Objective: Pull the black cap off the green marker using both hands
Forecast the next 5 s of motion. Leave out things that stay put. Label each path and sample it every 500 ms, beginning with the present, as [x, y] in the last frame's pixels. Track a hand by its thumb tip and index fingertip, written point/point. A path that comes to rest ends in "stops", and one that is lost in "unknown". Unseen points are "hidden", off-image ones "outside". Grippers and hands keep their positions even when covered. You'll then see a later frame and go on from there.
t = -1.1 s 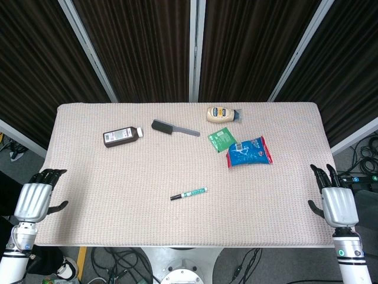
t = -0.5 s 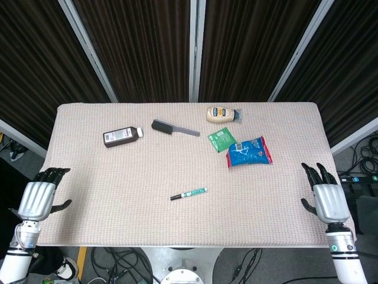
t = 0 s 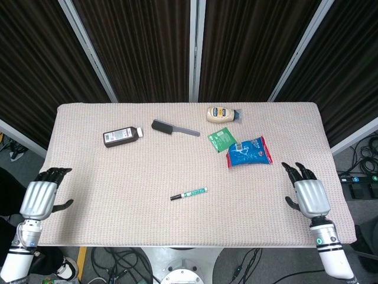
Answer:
green marker: [192, 193] [192, 193] [192, 193] [192, 193] [192, 193] [192, 193] [192, 193] [192, 193] [193, 189] [192, 176] [187, 163]
black marker cap: [176, 197] [176, 197] [176, 197] [176, 197] [176, 197] [176, 197] [176, 197] [177, 198] [178, 195] [176, 180] [171, 165]
left robot hand: [73, 201]/[71, 169] [77, 201]/[77, 170] [81, 202]/[81, 171] [86, 203]/[87, 172] [87, 204]/[89, 174] [87, 205]/[89, 175] [87, 206]/[89, 176] [87, 207]/[89, 177] [91, 204]/[93, 174] [102, 193]/[104, 164] [120, 173]/[118, 146]
right robot hand: [286, 198]/[282, 163] [260, 189]/[253, 162] [228, 185]/[217, 171] [207, 188]/[198, 179] [198, 192]/[191, 184] [196, 193]/[189, 185] [195, 193]/[188, 185] [196, 193]/[189, 185] [197, 189]/[191, 181] [198, 177]/[193, 167] [194, 165]/[190, 154]

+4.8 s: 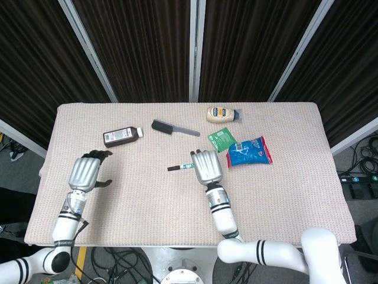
green marker: [190, 166] [184, 159] [181, 155] [176, 156] [175, 158] [174, 158] [174, 158] [174, 159] [181, 159] [198, 166] [206, 173]
black marker cap: [174, 168] [167, 161] [164, 155] [160, 157] [159, 158] [157, 159] [158, 159] [158, 159] [153, 159] [147, 171] [146, 170]
left robot hand: [112, 180]/[112, 153] [132, 166]/[128, 141] [147, 166]/[146, 146] [150, 162]/[150, 145] [151, 160]/[150, 149] [154, 159]/[153, 152] [155, 159]/[155, 153] [156, 160]/[156, 154] [151, 159]/[150, 153] [144, 172]/[143, 161] [138, 178]/[137, 154]
right robot hand: [197, 167]/[193, 156] [191, 162]/[188, 150] [188, 158]/[185, 146] [183, 159]/[180, 148] [182, 160]/[179, 149] [180, 160]/[177, 149] [180, 160]/[177, 149] [180, 160]/[177, 150] [186, 162]/[183, 150] [204, 167]/[201, 157] [213, 170]/[210, 156]

